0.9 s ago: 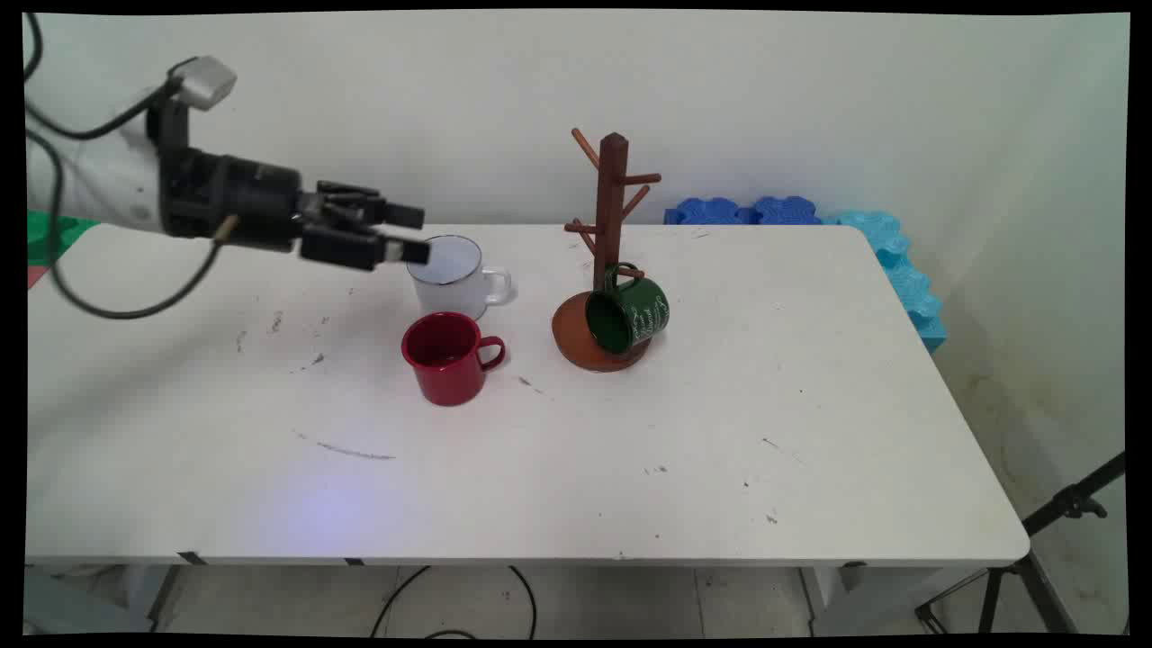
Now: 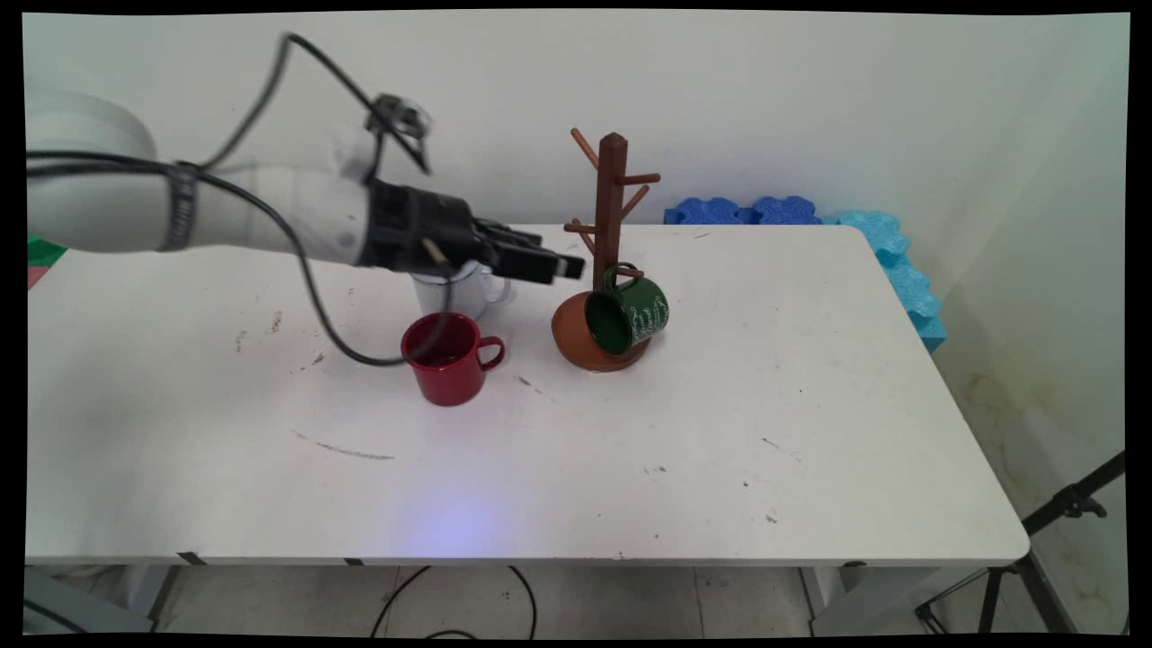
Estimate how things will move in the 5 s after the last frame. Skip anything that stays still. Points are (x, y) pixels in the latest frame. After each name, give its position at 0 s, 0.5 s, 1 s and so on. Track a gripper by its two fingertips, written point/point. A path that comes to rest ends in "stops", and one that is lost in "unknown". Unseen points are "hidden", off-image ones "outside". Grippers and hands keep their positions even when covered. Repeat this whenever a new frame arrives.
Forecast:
green mug with white lettering: (628, 311) (628, 311) (628, 311) (628, 311) (628, 311) (628, 311) (628, 311) (631, 311) (641, 308) (646, 308) (654, 309)
black two-finger gripper: (581, 268)/(542, 243) (611, 309)/(570, 282) (630, 338)/(590, 306) (640, 349)/(602, 313) (650, 344)/(612, 310) (662, 342)/(623, 307) (677, 340)/(635, 306) (671, 333)/(643, 312) (661, 326)/(653, 319) (666, 327)/(659, 320) (676, 330)/(668, 322)

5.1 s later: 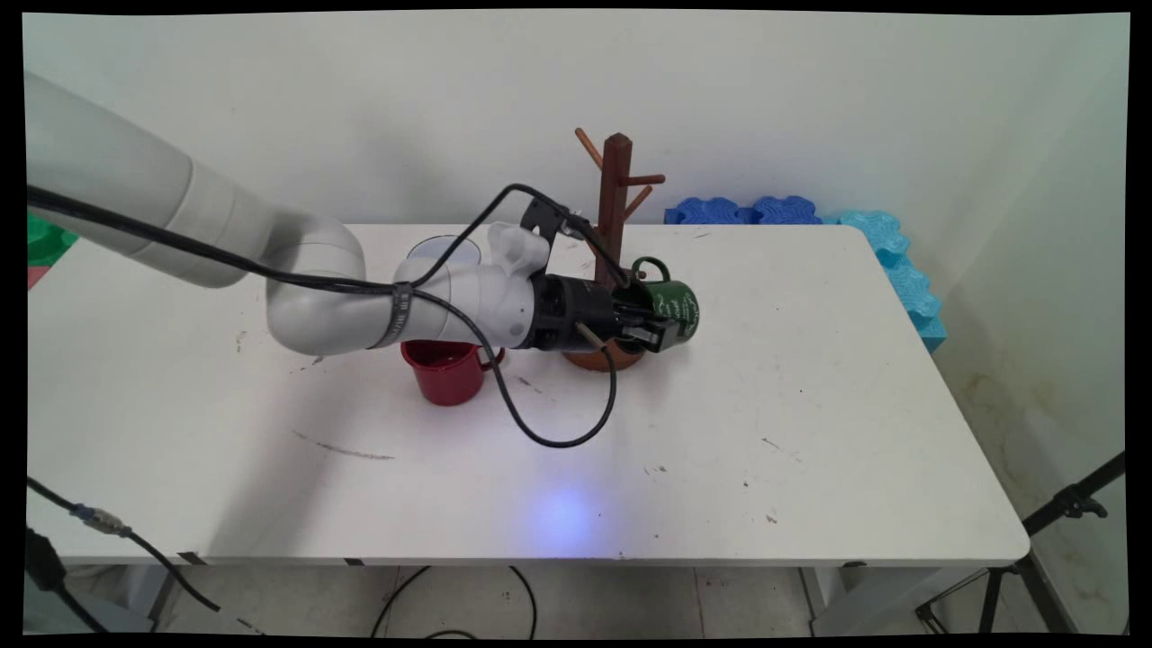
green mug with white lettering: (657, 310) (661, 314) (643, 320) (637, 355) (615, 352) (564, 351) (481, 371) (428, 383) (422, 407) (427, 423) (431, 428)
black two-finger gripper: (679, 331)/(671, 322) (684, 337)/(679, 328) (661, 347)/(657, 338) (649, 385)/(647, 376) (627, 385)/(625, 376) (565, 386)/(566, 377) (473, 407)/(475, 398) (418, 420)/(420, 411) (411, 441)/(413, 432) (417, 456)/(419, 447) (423, 462)/(425, 452)

